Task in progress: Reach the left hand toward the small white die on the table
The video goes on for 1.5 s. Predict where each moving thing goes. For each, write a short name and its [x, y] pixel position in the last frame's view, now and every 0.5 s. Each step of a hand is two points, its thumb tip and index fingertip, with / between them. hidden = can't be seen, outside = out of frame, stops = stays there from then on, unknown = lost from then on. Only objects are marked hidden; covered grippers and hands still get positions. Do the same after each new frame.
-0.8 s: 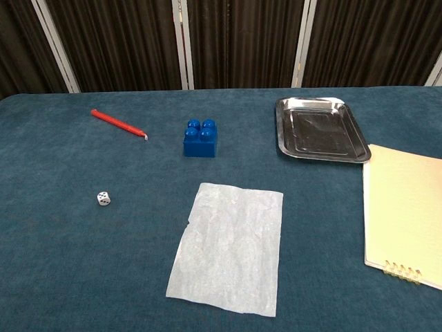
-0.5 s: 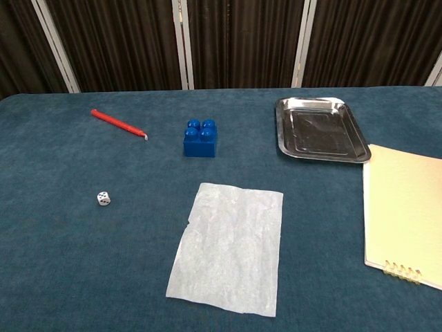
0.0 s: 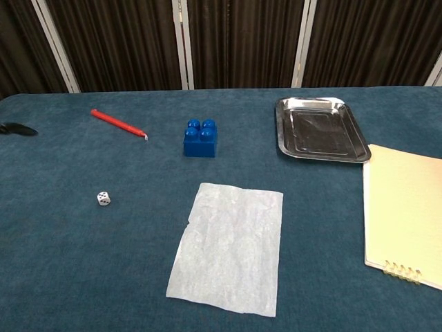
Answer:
left robot hand: [0, 163]/[37, 133] [74, 212]/[111, 188] [67, 218]/[104, 194] [60, 221]/[97, 196]

